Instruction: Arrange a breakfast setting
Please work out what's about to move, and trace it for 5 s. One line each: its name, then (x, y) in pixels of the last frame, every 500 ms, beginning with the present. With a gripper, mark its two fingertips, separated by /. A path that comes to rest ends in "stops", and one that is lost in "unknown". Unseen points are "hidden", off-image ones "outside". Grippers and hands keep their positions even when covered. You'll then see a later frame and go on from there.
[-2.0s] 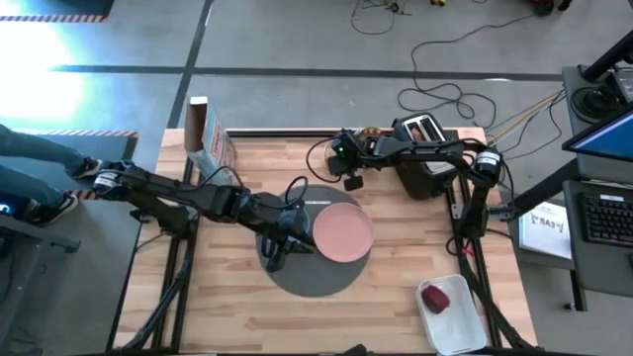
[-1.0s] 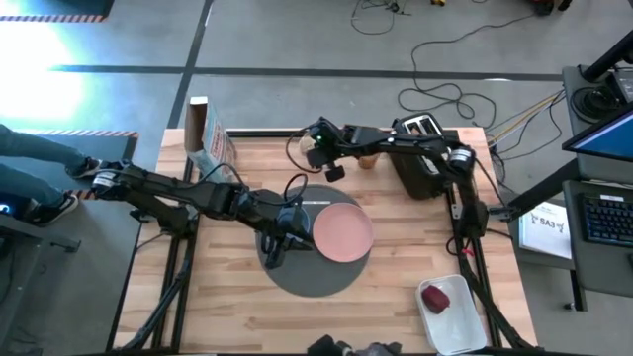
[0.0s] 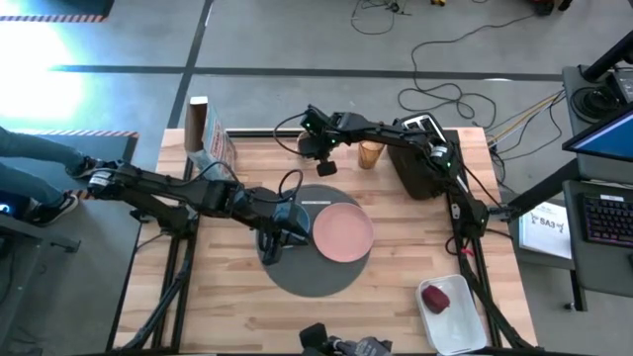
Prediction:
robot's left gripper: (308, 237)/(307, 242) (309, 236)/(308, 242) (309, 236)/(308, 242) (309, 236)/(308, 242) (309, 237)/(307, 242) (309, 237)/(307, 242) (300, 234)/(298, 239) (298, 213)/(296, 218) (311, 222)/(309, 228) (295, 228)/(292, 234) (284, 226)/(281, 232)
robot's right gripper: (310, 150)/(310, 150) (311, 149)/(311, 149) (311, 150)/(311, 149) (310, 143)/(309, 137) (315, 142)/(315, 136) (324, 144)/(324, 138) (355, 152)/(357, 147) (368, 147)/(371, 142) stops

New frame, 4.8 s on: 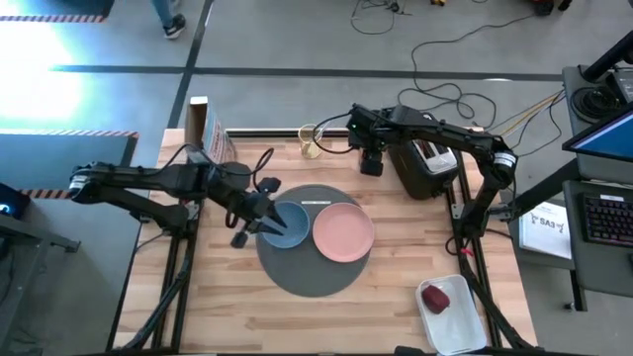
orange translucent cup: hidden hidden hidden hidden hidden hidden (348, 168) (336, 173) (328, 178) (323, 182) (318, 185)
robot's left gripper: (287, 228)/(284, 234) (280, 225)/(278, 230) (276, 224)/(273, 230) (276, 225)/(273, 230) (276, 225)/(273, 230) (276, 224)/(273, 229) (276, 224)/(273, 229) (276, 227)/(273, 232) (275, 228)/(272, 234) stops
robot's right gripper: (368, 150)/(370, 142) (369, 150)/(371, 142) (368, 148)/(371, 141) (366, 150)/(367, 146) (367, 148)/(367, 148) (361, 153)/(361, 153) (347, 169)/(347, 169) (329, 182)/(329, 182) (326, 182)/(326, 182) (325, 188)/(325, 188) (323, 190)/(323, 186)

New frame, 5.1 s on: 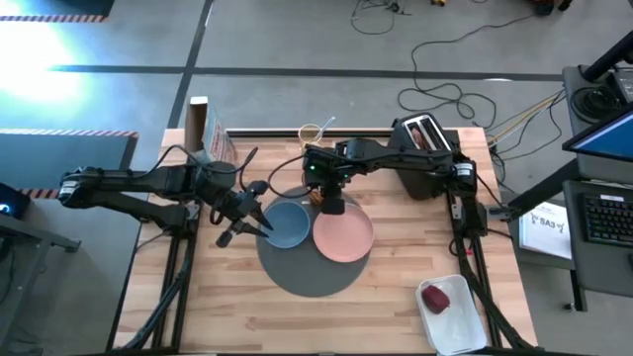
robot's left gripper: (273, 231)/(269, 236) (275, 231)/(272, 236) (276, 233)/(272, 238) (280, 231)/(277, 237) (285, 223)/(282, 229) (285, 220)/(282, 225) (287, 219)/(284, 224) (283, 198)/(284, 202) (276, 193)/(278, 197) (271, 198)/(273, 202) (273, 197)/(274, 202)
robot's right gripper: (324, 191)/(323, 185) (331, 186)/(331, 177) (356, 198)/(357, 191) (364, 216)/(365, 209) (368, 211)/(370, 206) (372, 214)/(373, 210) (370, 212)/(371, 208) (364, 207)/(365, 202) (360, 200)/(361, 196) (370, 216)/(369, 213) (401, 228)/(399, 224)

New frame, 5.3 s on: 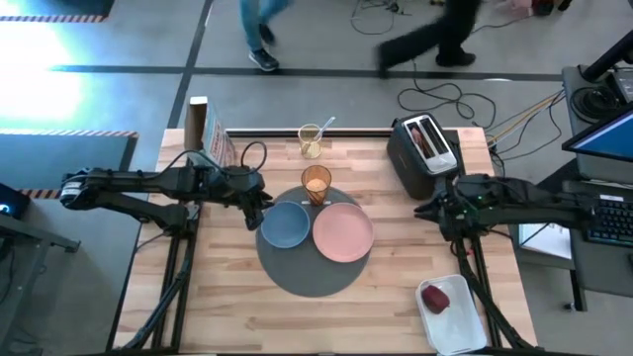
robot's left gripper: (273, 199)/(274, 203) (273, 199)/(275, 203) (256, 196)/(259, 200) (244, 206)/(247, 209) (231, 206)/(235, 208) (214, 194)/(231, 198) (209, 182)/(230, 183) (206, 177)/(227, 175) (217, 169)/(237, 169) (221, 167)/(234, 167) (224, 171)/(234, 172)
robot's right gripper: (413, 217)/(413, 214) (426, 221)/(427, 218) stops

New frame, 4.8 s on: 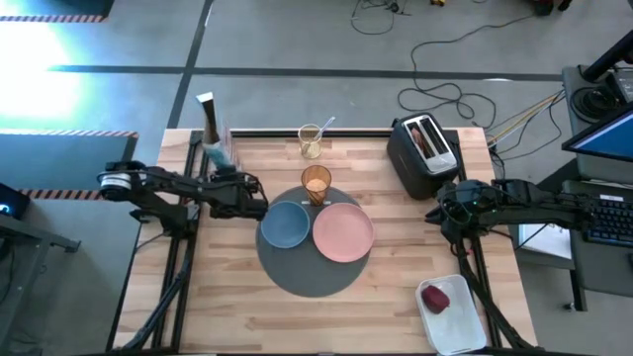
light blue cereal box: (219, 144) (224, 151) (228, 173) (230, 192) (230, 201) (220, 214) (213, 229) (213, 241) (212, 253) (216, 260) (222, 258)
robot's left gripper: (224, 170)/(233, 170) (222, 180)/(232, 183) (216, 197)/(225, 203) (212, 214)/(220, 220) (214, 218)/(220, 222) (212, 231)/(218, 236) (195, 262)/(201, 268) (182, 283)/(186, 291) (183, 283)/(187, 291) (190, 269)/(194, 277) (200, 260)/(203, 268)

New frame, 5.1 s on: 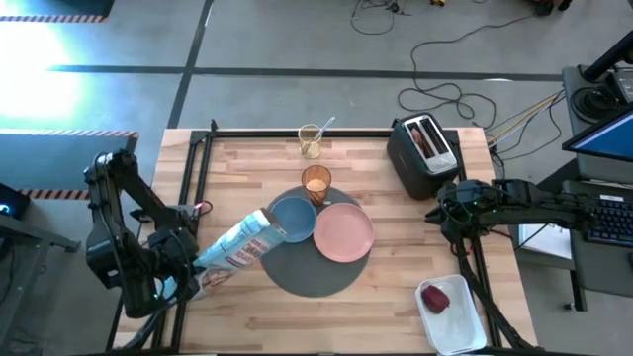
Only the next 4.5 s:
light blue cereal box: (224, 257) (224, 260) (223, 261) (221, 261) (221, 261) (223, 259) (223, 259) (223, 259) (226, 251) (240, 226)
robot's left gripper: (201, 260)/(205, 268) (204, 261)/(207, 269) (200, 263)/(204, 273) (198, 258)/(206, 279) (206, 249)/(214, 275) (210, 246)/(219, 271) (213, 250)/(219, 264) (215, 256)/(217, 260) (213, 254)/(214, 257) (223, 226)/(225, 230)

